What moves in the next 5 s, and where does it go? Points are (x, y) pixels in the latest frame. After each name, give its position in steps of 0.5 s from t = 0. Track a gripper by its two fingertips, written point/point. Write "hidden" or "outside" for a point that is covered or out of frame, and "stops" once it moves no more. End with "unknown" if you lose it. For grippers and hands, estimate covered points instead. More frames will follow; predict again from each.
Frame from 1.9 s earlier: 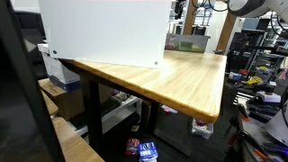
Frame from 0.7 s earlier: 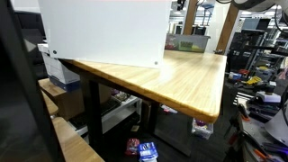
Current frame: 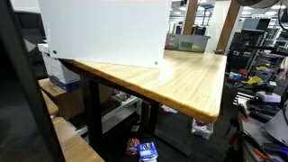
gripper: (186, 4)/(182, 5) (187, 0)/(184, 2) outside outside outside outside outside outside outside outside outside

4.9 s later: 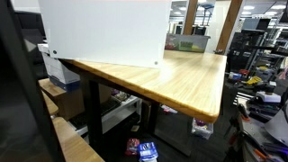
gripper: outside outside outside outside outside outside outside/(184, 1) (187, 5)/(184, 6) (187, 6)/(184, 7) stops

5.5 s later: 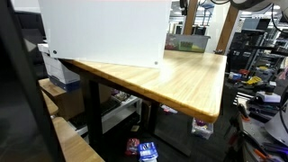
gripper: (186, 15)/(184, 15) (189, 22)/(186, 21) (188, 27)/(184, 27) (187, 32)/(181, 32) (186, 33)/(179, 34) (184, 30)/(177, 31) (184, 32)/(177, 33) (184, 36)/(176, 38) (183, 38)/(175, 40) (181, 38)/(173, 39) (179, 38)/(170, 39)

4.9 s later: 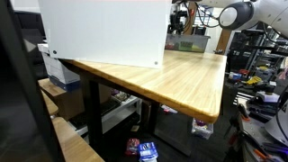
gripper: (179, 38)/(171, 39) (177, 37)/(169, 38) (178, 38)/(170, 39) (179, 41)/(170, 43) (178, 41)/(171, 43) (178, 41)/(171, 42) (178, 40)/(171, 42) (180, 40)/(173, 41) (181, 41)/(174, 42) (184, 41)/(177, 42) (188, 42)/(181, 43)

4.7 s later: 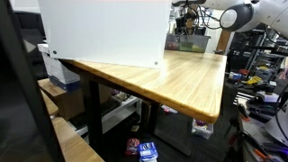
gripper: (186, 41)/(179, 42) (189, 43)/(181, 43) (190, 44)/(181, 43) (190, 45)/(181, 44) (189, 47)/(181, 46) (188, 46)/(182, 46) (187, 39)/(186, 39) (190, 38)/(187, 37) (193, 38)/(186, 37) (192, 37)/(183, 36) (192, 37)/(183, 36)

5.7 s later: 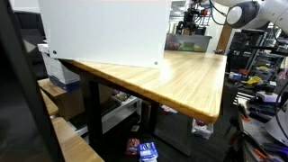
red and green toy vegetable: (180, 44) (180, 44) (180, 44) (180, 44) (180, 44) (180, 43) (180, 37) (179, 29) (178, 25) (177, 22) (176, 21)
gripper: (190, 37)/(181, 36) (186, 39)/(177, 39) (183, 43)/(175, 43) (183, 44)/(175, 44) (183, 44)/(177, 44) (183, 43)/(177, 44) (183, 37)/(177, 37) (182, 27)/(176, 27) (180, 21)/(174, 21) (178, 19)/(173, 19) (178, 15)/(174, 14)

